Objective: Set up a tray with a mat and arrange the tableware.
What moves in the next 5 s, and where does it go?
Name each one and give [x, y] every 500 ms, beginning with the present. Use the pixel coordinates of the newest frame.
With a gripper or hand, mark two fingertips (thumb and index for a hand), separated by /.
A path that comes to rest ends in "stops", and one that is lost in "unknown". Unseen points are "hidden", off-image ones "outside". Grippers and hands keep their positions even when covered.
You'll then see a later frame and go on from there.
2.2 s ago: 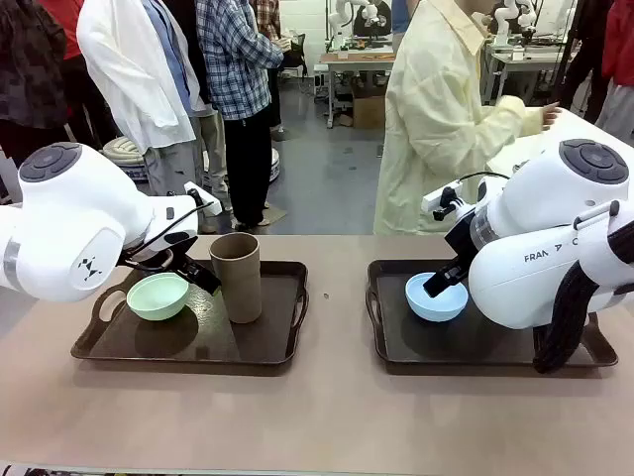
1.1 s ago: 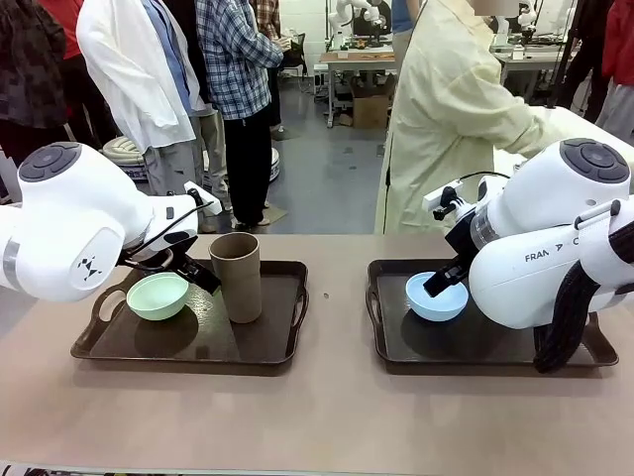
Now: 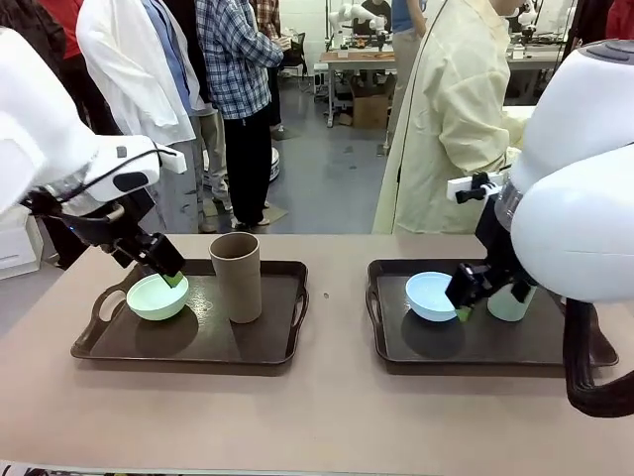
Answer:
blue cloth mat: hidden hidden hidden [545, 136] [525, 156] [509, 162] [487, 173] [465, 184] [450, 187] [450, 196] [463, 211]
hand on the left: outside outside [584, 154]/[592, 164] [568, 133]/[573, 141] [537, 153]/[542, 160] [505, 158]/[507, 165] [470, 165]/[471, 173] [438, 172]/[438, 180] [417, 173]/[416, 181] [409, 182]/[407, 191] [418, 200]/[415, 208]
hand on the right: outside [547, 153]/[556, 153] [542, 142]/[553, 143] [526, 123]/[536, 122] [512, 140]/[522, 141] [503, 143]/[511, 147] [491, 153]/[499, 160] [479, 164]/[489, 172] [473, 167]/[484, 176] [481, 176]/[492, 185] [500, 192]/[511, 201]
robot's left gripper: [175, 282]/[131, 263] [157, 255]/[117, 256] [116, 236]/[97, 258] [59, 225]/[50, 261] [82, 227]/[71, 264] [78, 229]/[66, 266] stops
robot's right gripper: [512, 297]/[458, 313] [562, 283]/[505, 285] outside/[605, 209] outside outside outside stops

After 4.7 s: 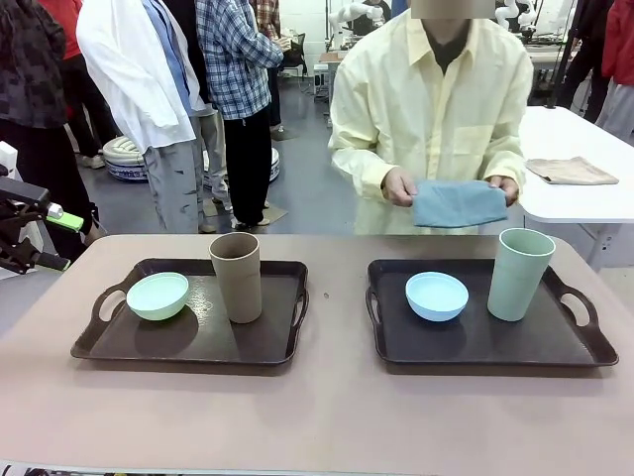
blue cloth mat: [459, 203] [467, 216] [467, 217] [465, 214] [456, 206] [451, 188] [445, 194] [439, 200] [428, 202] [420, 195] [422, 194]
hand on the left: [414, 190]/[412, 199] [421, 206]/[417, 214] [422, 205]/[417, 214] [422, 201]/[417, 210] [412, 195]/[410, 203] [412, 193]/[409, 202] [424, 178]/[419, 193] [436, 163]/[430, 183] [437, 155]/[432, 175] [428, 148]/[424, 160] [432, 143]/[427, 154]
hand on the right: [493, 182]/[502, 192] [505, 198]/[516, 206] [506, 201]/[517, 209] [503, 199]/[514, 207] [487, 185]/[497, 192] [473, 150]/[485, 159] [459, 151]/[469, 162] [444, 152]/[453, 165] [434, 153]/[439, 165] [435, 144]/[436, 157] [438, 140]/[437, 153]
robot's left gripper: [78, 229]/[66, 267] [78, 229]/[66, 267] [78, 229]/[66, 267] [78, 229]/[66, 267] [79, 228]/[67, 265] [125, 192]/[96, 221] [203, 180]/[158, 198] [289, 182]/[239, 194] [366, 190]/[316, 200] [368, 191]/[319, 201] [382, 185]/[333, 198]
robot's right gripper: outside outside outside outside outside outside outside outside outside outside [615, 243]/[628, 262]

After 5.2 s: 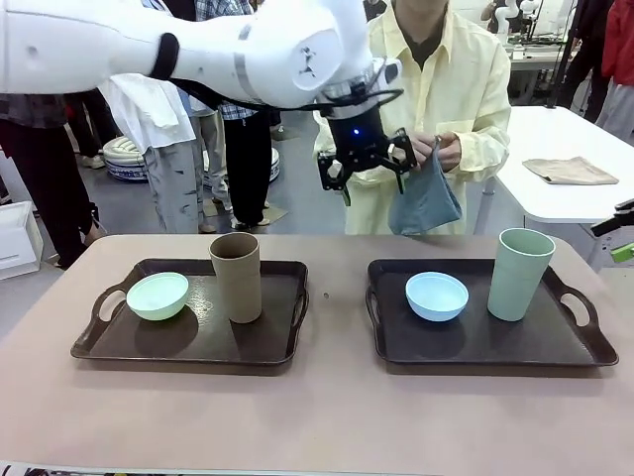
light blue bowl: [437, 297] [437, 297] [437, 297] [437, 297] [437, 297] [437, 297] [437, 297] [437, 297] [438, 297] [442, 297] [441, 272]
tall green cup: [519, 274] [519, 274] [519, 274] [519, 274] [519, 274] [519, 276] [518, 278] [515, 279] [514, 280] [513, 279] [535, 253]
blue cloth mat: [424, 194] [427, 199] [429, 197] [435, 197] [438, 193] [430, 175] [429, 161] [433, 157] [442, 158] [451, 157] [428, 168]
hand on the left: [434, 142]/[430, 153] [432, 150]/[427, 159] [424, 153]/[421, 162] [385, 156]/[382, 164] [351, 154]/[348, 162] [358, 116]/[355, 127] [399, 66]/[397, 79] [442, 63]/[436, 74] [447, 82]/[440, 92] [406, 114]/[404, 124] [388, 121]/[387, 131]
hand on the right: [439, 139]/[438, 153] [435, 146]/[441, 157] [453, 153]/[461, 161] [491, 150]/[499, 157] [523, 148]/[530, 155] [516, 159]/[518, 167] [492, 170]/[493, 179] [473, 128]/[473, 138] [450, 97]/[446, 106] [473, 89]/[470, 98] [481, 94]/[479, 102]
robot's left gripper: [397, 188]/[347, 201] [414, 220]/[366, 227] [414, 221]/[366, 227] [414, 239]/[367, 244] [419, 258]/[373, 261] [416, 274]/[371, 276] [430, 275]/[386, 279] [433, 291]/[389, 294] [415, 300]/[413, 300] [420, 300]/[408, 300] [413, 294]/[411, 294]
robot's right gripper: [599, 236]/[616, 258] [565, 235]/[586, 259] [565, 235]/[586, 259] [548, 245]/[573, 271] [527, 257]/[553, 282] [511, 263]/[537, 289] [502, 269]/[529, 294] [495, 275]/[522, 300] [498, 292]/[500, 294] [494, 288]/[502, 296] [504, 286]/[505, 287]

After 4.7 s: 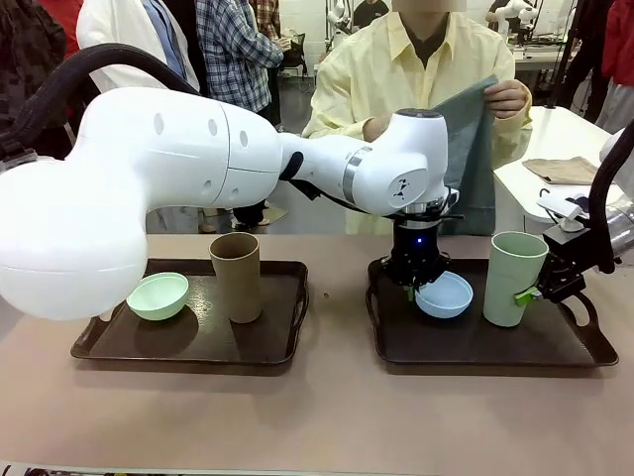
light blue bowl: [443, 295] [439, 257] [438, 204] [439, 196] stops
tall green cup: [514, 279] [549, 235] [582, 188] [585, 182] stops
blue cloth mat: [456, 159] [410, 174] [400, 178] [420, 169] [430, 164] [438, 161] [445, 143] [463, 228] [474, 269] [486, 309] [490, 328]
hand on the left: [390, 123]/[389, 133] [387, 120]/[386, 130] [407, 104]/[405, 114] [421, 96]/[419, 106] [391, 96]/[392, 105] [351, 97]/[354, 107] [349, 93]/[352, 101] [377, 198]/[376, 208] [382, 261]/[378, 275] [387, 323]/[380, 341] [370, 296]/[364, 313]
hand on the right: [487, 88]/[484, 97] [478, 98]/[475, 106] [446, 96]/[442, 105] [444, 96]/[439, 107] [487, 92]/[481, 103] [540, 86]/[533, 98] [561, 50]/[551, 63] [600, 202]/[596, 213] [611, 265]/[611, 278] [622, 327]/[626, 343] [583, 298]/[592, 314]
robot's left gripper: [416, 300]/[410, 300] [410, 286]/[408, 286] [406, 212]/[403, 213] [406, 196]/[403, 196] stops
robot's right gripper: [498, 291]/[500, 293] [510, 256]/[533, 278] [552, 192]/[579, 221] [554, 184]/[582, 213] stops

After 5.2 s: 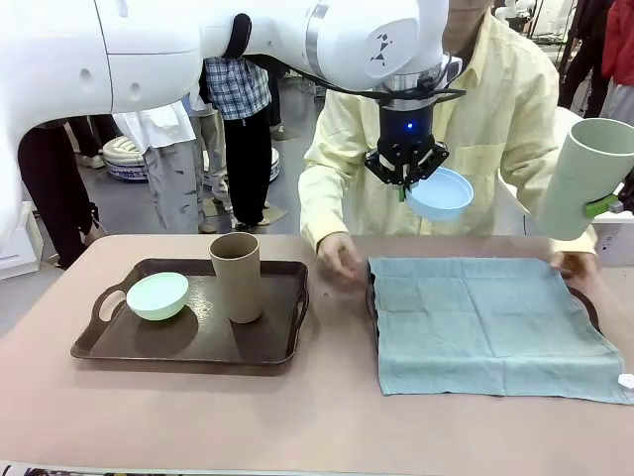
light blue bowl: [439, 194] [439, 194] [439, 194] [439, 194] [440, 213] [429, 267] [430, 274] [432, 281] [431, 287] stops
tall green cup: [586, 178] [586, 178] [586, 178] [586, 178] [580, 198] [551, 236] [542, 251] [533, 267] [529, 271] stops
hand on the left: [358, 262]/[353, 277] [369, 244]/[360, 249] [357, 231]/[351, 240] outside outside outside outside outside [486, 218]/[486, 226] [536, 182]/[540, 190] [582, 174]/[590, 181]
hand on the right: [555, 263]/[566, 277] [535, 249]/[553, 254] [529, 223]/[538, 233] outside outside outside outside [460, 209]/[470, 210] [491, 163]/[491, 174] [524, 139]/[529, 142] [541, 145]/[549, 146]
robot's left gripper: [406, 198]/[403, 199] [406, 198]/[403, 199] [406, 198]/[403, 199] [406, 198]/[403, 199] [407, 215]/[404, 216] [399, 267]/[396, 267] [404, 277]/[402, 278] [404, 285]/[401, 285] [403, 289]/[401, 289] [403, 295]/[400, 295] [423, 292]/[380, 293]
robot's right gripper: [556, 181]/[583, 211] [556, 181]/[583, 211] [556, 181]/[583, 211] [556, 181]/[583, 211] [551, 199]/[578, 226] [525, 235]/[552, 259] [514, 253]/[540, 276] [509, 267]/[533, 290] [505, 272]/[529, 295] [504, 274]/[529, 299] [507, 272]/[535, 300]

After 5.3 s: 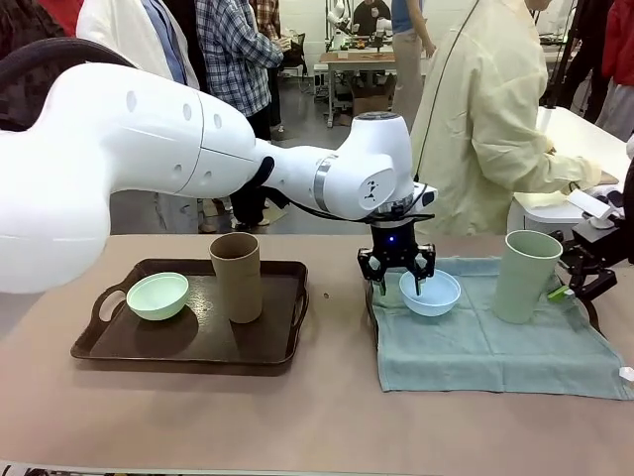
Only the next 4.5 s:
beige cloth mat: [570, 172] [568, 161] [564, 142] [546, 143] [494, 156] [413, 159] [331, 156] [279, 162] [250, 174] [222, 186]
hand on the left: [608, 175]/[617, 181] [598, 162]/[605, 170] [584, 141]/[590, 152] [549, 138]/[551, 148] [477, 149]/[476, 157] [386, 146]/[384, 156] [308, 136]/[303, 146] [261, 139]/[254, 147] [226, 153]/[219, 161] [191, 167]/[185, 176]
hand on the right: [550, 153]/[558, 154] [551, 141]/[560, 142] [545, 124]/[555, 123] [531, 125]/[541, 126] [496, 138]/[506, 142] [431, 144]/[437, 152] [356, 151]/[358, 160] [303, 163]/[306, 171] [279, 168]/[282, 180] [254, 173]/[259, 189]
robot's left gripper: [416, 294]/[387, 294] [425, 270]/[380, 270] [398, 228]/[349, 221] [363, 181]/[312, 169] [355, 156]/[301, 144] [357, 160]/[304, 148] [357, 160]/[304, 148] [358, 160]/[304, 149] [295, 168]/[242, 162] [225, 183]/[174, 190]
robot's right gripper: [516, 271]/[543, 299] [552, 243]/[580, 270] [615, 198]/[620, 216] [621, 190]/[600, 197] [610, 170]/[581, 173] [612, 174]/[584, 176] [612, 174]/[584, 176] [613, 174]/[584, 177] outside/[593, 210] outside/[628, 208]

